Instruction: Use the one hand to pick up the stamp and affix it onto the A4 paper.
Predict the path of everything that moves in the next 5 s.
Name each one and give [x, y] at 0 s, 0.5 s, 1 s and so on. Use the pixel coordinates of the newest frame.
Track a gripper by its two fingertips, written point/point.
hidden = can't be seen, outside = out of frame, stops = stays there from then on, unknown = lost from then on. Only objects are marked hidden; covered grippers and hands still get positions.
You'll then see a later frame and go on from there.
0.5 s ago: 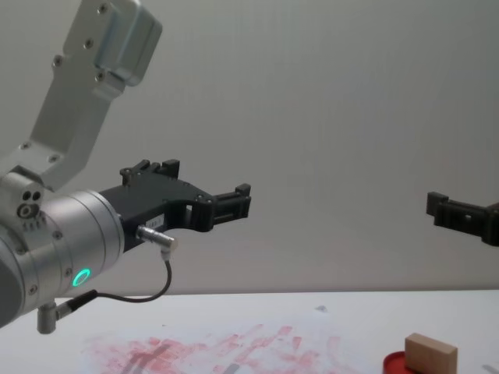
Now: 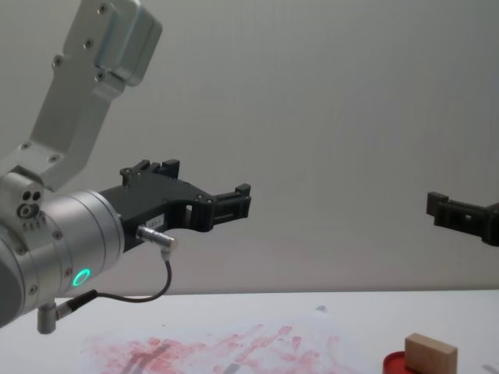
wooden block stamp: [430, 355] [430, 355] [430, 355] [430, 355] [430, 355] [430, 355] [430, 355] [430, 355] [428, 355] [425, 355] [402, 320]
robot's right gripper: [425, 207]/[493, 194] [425, 207]/[493, 194] [425, 207]/[493, 194] [437, 216]/outside [448, 270]/outside [420, 320]/[477, 299] [395, 351]/[448, 327] [388, 366]/[439, 340] [396, 364]/[426, 349] [406, 361]/[418, 354] [388, 327]/[400, 320]

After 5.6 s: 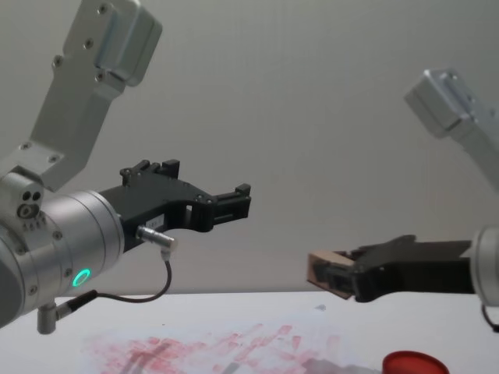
wooden block stamp: [331, 274] [314, 310] [296, 345] [291, 361] [296, 365] [304, 298] [365, 240] [421, 273] [431, 307] [424, 330] [424, 346]
robot's right gripper: [314, 275]/[325, 268] [290, 319]/[300, 312] [275, 353]/[285, 346] outside/[286, 372] outside/[291, 372] [287, 298]/[298, 291] [351, 240]/[363, 235] [407, 273]/[419, 268] [413, 308]/[425, 303] [401, 334]/[412, 328] [404, 348]/[416, 342]

